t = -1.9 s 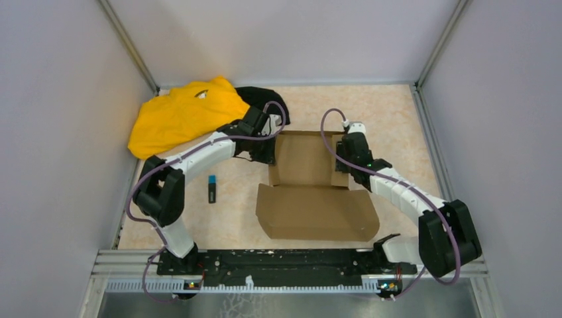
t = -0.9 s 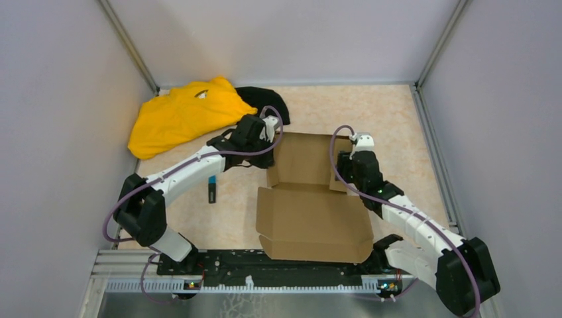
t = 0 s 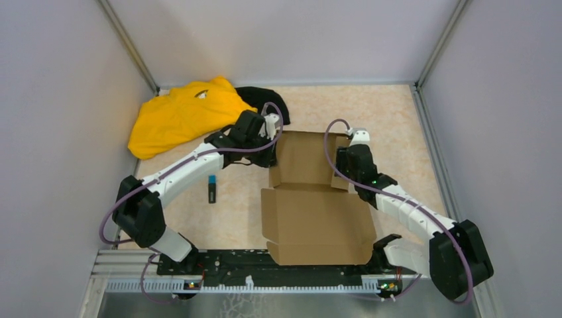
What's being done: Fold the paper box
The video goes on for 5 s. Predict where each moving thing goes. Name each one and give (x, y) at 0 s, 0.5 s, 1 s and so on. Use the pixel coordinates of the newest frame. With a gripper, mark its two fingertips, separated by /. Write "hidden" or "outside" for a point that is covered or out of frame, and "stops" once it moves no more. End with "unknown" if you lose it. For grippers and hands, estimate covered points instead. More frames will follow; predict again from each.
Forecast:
brown cardboard box: (316, 200) (316, 199) (317, 198) (317, 198) (313, 203) (312, 206) (312, 208) (312, 211) (312, 210) (304, 213) (295, 214)
robot's left gripper: (275, 163)/(277, 164) (273, 160)/(276, 161) (270, 163)/(273, 164) (272, 162)/(275, 163) (270, 164)/(273, 165) (268, 165)/(271, 167) (267, 166)/(270, 168) (267, 173)/(270, 175) (269, 174)/(272, 176) (271, 171)/(273, 171) (267, 168)/(269, 169)
robot's right gripper: (338, 163)/(351, 163) (333, 163)/(347, 162) (330, 160)/(340, 160) (335, 160)/(343, 160) (322, 168)/(340, 165) (326, 168)/(342, 167) (325, 166)/(341, 165) (321, 164)/(341, 161) (326, 161)/(345, 158) (327, 165)/(348, 164) (329, 162)/(350, 160)

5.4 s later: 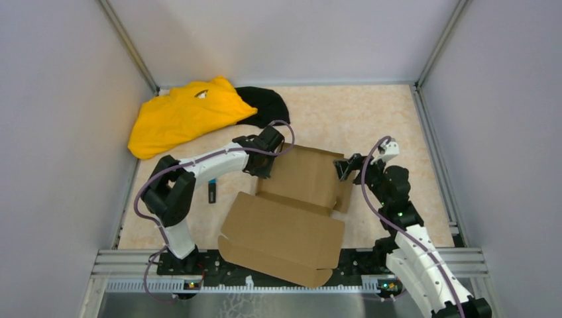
brown cardboard box: (288, 215) (285, 206) (290, 189) (289, 191) (288, 191) (287, 191) (285, 191) (285, 189) (285, 189) (287, 189) (291, 191)
robot's right gripper: (336, 159)/(358, 159) (354, 161)/(370, 166) (355, 176)/(367, 184) (348, 177)/(357, 184) (338, 179)/(347, 185) (332, 179)/(341, 184) (329, 174)/(339, 179) (325, 174)/(335, 178) (321, 177)/(334, 179) (325, 184)/(334, 184) (332, 185)/(336, 185)

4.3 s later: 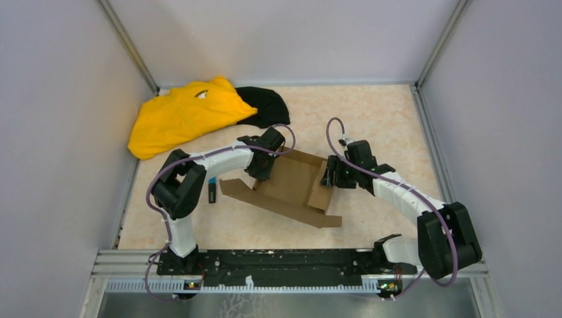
brown cardboard box: (285, 189) (289, 191) (293, 192) (297, 197) (301, 207) (305, 218) (306, 220) (307, 221) (300, 194) (298, 180) (299, 180)
robot's left gripper: (260, 179)/(262, 180) (261, 180)/(263, 181) (261, 180)/(264, 181) (266, 168)/(276, 171) (255, 145)/(269, 148) (253, 149)/(267, 152) (251, 149)/(264, 152) (248, 149)/(261, 152) (238, 150)/(250, 152) (242, 155)/(253, 156) (245, 146)/(256, 147)
robot's right gripper: (321, 183)/(334, 184) (332, 185)/(336, 185) (332, 185)/(336, 184) (335, 178)/(339, 177) (325, 168)/(328, 166) (315, 164)/(318, 163) (307, 179)/(310, 176) (309, 181)/(311, 180) (296, 158)/(297, 157) (278, 133)/(286, 120) (317, 100)/(340, 95)

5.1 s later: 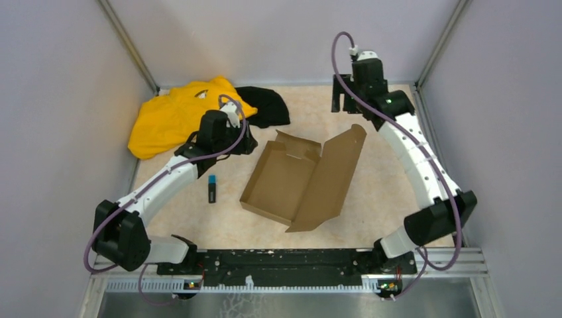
brown cardboard box: (299, 180) (299, 180) (299, 179) (311, 169) (310, 179) (309, 179) (309, 177) (309, 179) (308, 181) stops
robot's left gripper: (244, 142)/(256, 143) (242, 143)/(254, 144) (242, 143)/(254, 144) (242, 143)/(254, 144) (228, 138)/(240, 138) (238, 157)/(249, 157) (243, 172)/(253, 171) (251, 179)/(261, 178) (258, 178)/(267, 177) (246, 173)/(259, 172) (243, 181)/(247, 180)
robot's right gripper: (334, 104)/(359, 103) (343, 142)/(368, 145) (342, 157)/(348, 158) (336, 132)/(339, 131) (315, 137)/(316, 134) (311, 121)/(311, 120) (309, 119)/(310, 118) (309, 121)/(309, 120) (308, 123)/(309, 121) stops

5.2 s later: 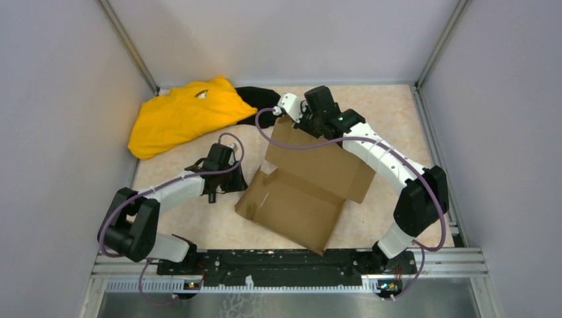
brown cardboard box: (306, 184) (308, 187) (307, 194) (306, 202) stops
robot's left gripper: (244, 188)/(248, 188) (251, 185)/(255, 185) (258, 187)/(262, 186) (258, 188)/(262, 188) (261, 196)/(265, 195) (255, 202)/(260, 201) (254, 203)/(259, 202) (255, 203)/(260, 203) (258, 203)/(266, 203) (262, 200)/(270, 201) (257, 196)/(265, 197)
robot's right gripper: (308, 125)/(309, 124) (308, 127)/(309, 125) (304, 137)/(305, 136) (300, 139)/(301, 138) (303, 135)/(304, 134) (303, 135)/(303, 134) (300, 141)/(300, 140) (296, 148)/(297, 147) (295, 151)/(295, 151) stops

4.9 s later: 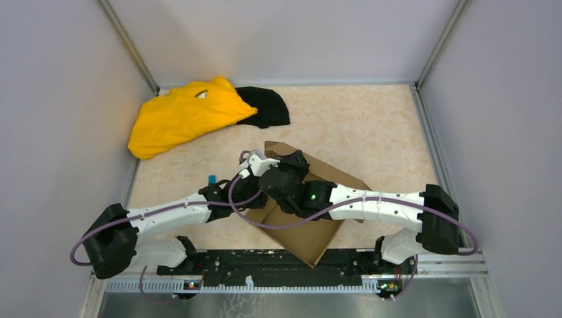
brown cardboard box: (306, 201) (306, 202) (296, 192) (288, 183) (289, 179) (289, 175) stops
robot's left gripper: (257, 196)/(266, 197) (258, 196)/(264, 197) (260, 195)/(263, 195) (249, 195)/(252, 196) (250, 186)/(254, 186) (250, 178)/(255, 179) (246, 177)/(254, 179) (239, 180)/(249, 181) (242, 182)/(252, 183) (244, 186)/(254, 187) (244, 187)/(254, 188)
robot's right gripper: (298, 152)/(299, 151) (301, 153)/(302, 152) (303, 160)/(311, 150) (322, 141)/(342, 133) (323, 174)/(336, 169) (334, 177)/(346, 174) (326, 185)/(343, 179) (318, 194)/(336, 194) (316, 201)/(331, 203) (316, 204)/(329, 206) (323, 201)/(325, 201)

